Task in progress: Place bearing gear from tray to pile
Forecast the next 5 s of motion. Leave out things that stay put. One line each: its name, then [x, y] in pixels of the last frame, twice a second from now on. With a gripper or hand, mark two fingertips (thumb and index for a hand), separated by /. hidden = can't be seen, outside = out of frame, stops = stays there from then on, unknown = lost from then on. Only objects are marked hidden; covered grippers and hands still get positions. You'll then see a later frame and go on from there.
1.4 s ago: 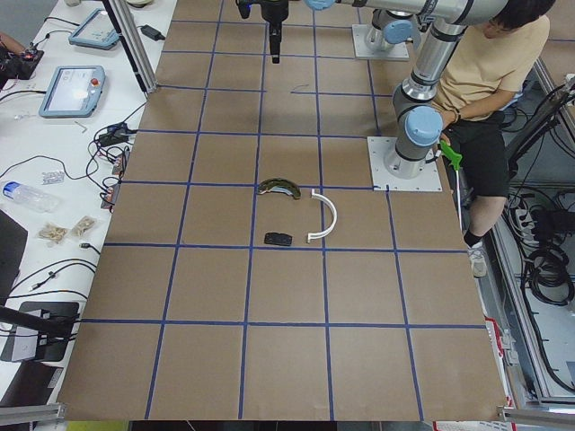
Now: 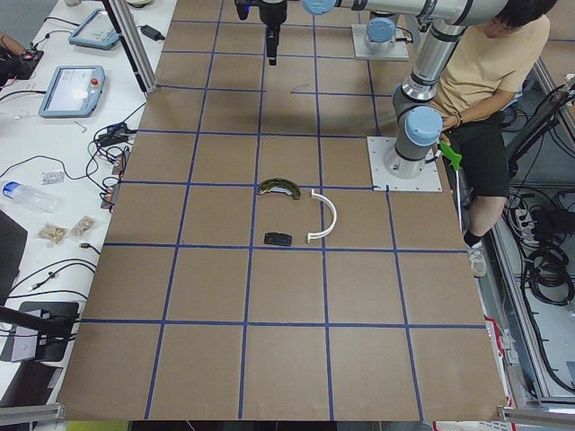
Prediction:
hand (with wristwatch) on the right: [437, 122]/[435, 131] [437, 122]/[435, 131] [437, 121]/[435, 130] [437, 121]/[435, 130] [436, 120]/[434, 130] [436, 120]/[434, 129] [435, 118]/[433, 128] [433, 117]/[431, 127] [448, 114]/[447, 128] [471, 110]/[471, 127] [495, 105]/[492, 116]
robot's right gripper: outside outside outside outside outside outside outside outside [266, 23]/[265, 20] [281, 69]/[281, 66] [292, 95]/[292, 92]

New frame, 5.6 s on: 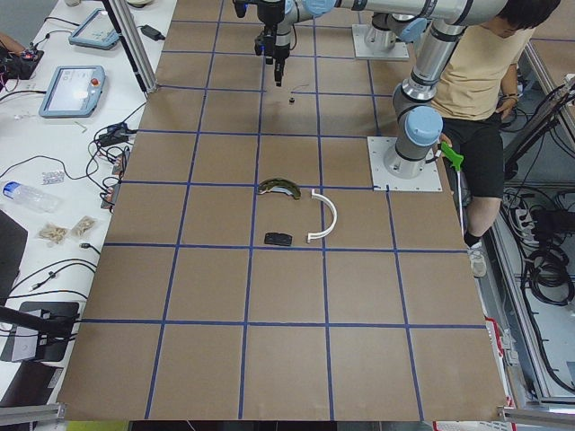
small black bearing gear: [291, 101] [291, 101] [291, 101] hidden hidden [291, 101] [291, 101] [286, 103] [278, 108] [270, 117] [272, 156]
hand (bare wrist) on the left: [450, 142]/[445, 147] [451, 143]/[446, 148] [455, 129]/[447, 138] [476, 125]/[469, 135] [496, 117]/[491, 127] [508, 107]/[504, 117] [510, 99]/[507, 109] [495, 110]/[491, 119] [474, 127]/[468, 135] [459, 140]/[452, 147] [456, 138]/[450, 146]
hand (with wristwatch) on the right: [499, 110]/[498, 120] [498, 115]/[499, 128] [497, 110]/[500, 123] [496, 108]/[499, 120] [497, 109]/[500, 120] [499, 110]/[501, 121] [500, 110]/[503, 122] [501, 119]/[504, 131] [502, 131]/[506, 143] [501, 139]/[507, 153] [484, 147]/[484, 157]
robot's left gripper: [269, 65]/[272, 47] [266, 73]/[267, 55] [282, 91]/[281, 76] [290, 109]/[289, 94] [294, 107]/[293, 93] [295, 109]/[294, 94] [295, 110]/[294, 97] [293, 106]/[292, 102] [285, 102]/[285, 98] [271, 120]/[271, 115] [271, 158]/[272, 153]
robot's right gripper: [279, 86]/[281, 77] [261, 41]/[262, 28] outside outside outside outside outside outside outside outside outside

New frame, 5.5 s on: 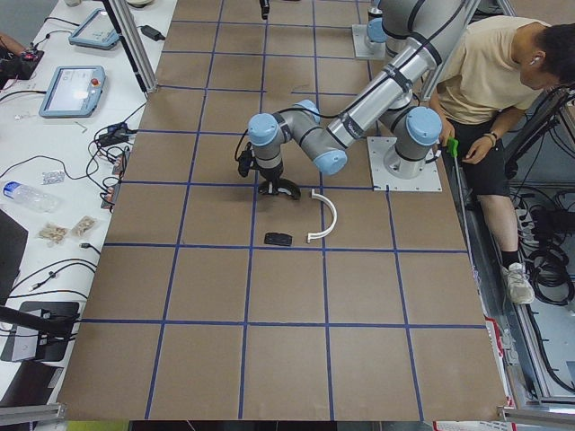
small black bearing gear: [265, 18] [273, 51] [284, 87] [287, 96] [287, 100] [287, 101] [287, 101] [287, 101] [286, 103] [278, 121] [271, 138]
hand (bare wrist) on the left: [454, 136]/[447, 145] [455, 128]/[448, 137] [452, 122]/[447, 131] [455, 107]/[449, 115] [459, 89]/[452, 97] [457, 91]/[450, 99] [451, 104]/[446, 111] stops
hand (with wristwatch) on the right: [468, 154]/[463, 162] [466, 160]/[463, 170] [465, 155]/[461, 164] [469, 153]/[467, 162] [475, 151]/[474, 161] [476, 154]/[473, 162] [474, 158]/[469, 165] [467, 162]/[464, 171] [461, 165]/[459, 176] [456, 158]/[452, 167] [452, 150]/[446, 159]
robot's left gripper: [276, 194]/[277, 188] [276, 205]/[278, 196] [272, 201]/[276, 180] [268, 167]/[271, 146] [269, 132]/[271, 114] [281, 105]/[280, 90] [289, 104]/[288, 90] [290, 107]/[289, 94] [288, 103]/[288, 100] [274, 102]/[274, 98] [269, 126]/[269, 121]
robot's right gripper: [265, 19]/[264, 16] [271, 56]/[271, 52] [286, 91]/[286, 88] [284, 97]/[285, 91] [267, 57]/[269, 44] [267, 17]/[268, 4] [271, 1]/outside outside outside outside outside

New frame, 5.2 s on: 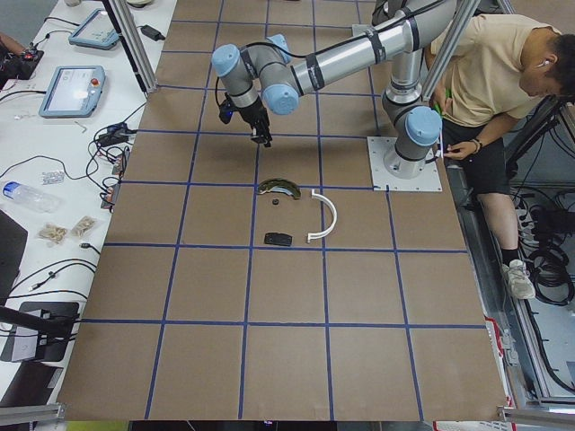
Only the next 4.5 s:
small black bearing gear: [268, 145] [273, 181] [278, 205] [281, 208] stops
hand (bare wrist) on the left: [450, 106]/[444, 113] [455, 121]/[448, 128] [458, 132]/[451, 138] [459, 134]/[452, 141] [463, 138]/[456, 145] [469, 145]/[462, 153] [473, 150]/[466, 158] stops
hand (with wristwatch) on the right: [450, 147]/[444, 155] [455, 154]/[452, 164] [458, 159]/[456, 170] [458, 160]/[456, 171] [459, 162]/[458, 173] [463, 164]/[462, 175] [466, 165]/[465, 176] [464, 164]/[462, 175] stops
robot's left gripper: [269, 147]/[270, 142] [273, 191]/[274, 185] [281, 208]/[282, 202] [282, 210]/[283, 203] [272, 199]/[276, 177] [273, 144]/[275, 120] [284, 104]/[286, 82] [291, 71]/[291, 52] [274, 71]/[275, 53] [276, 72]/[277, 55]

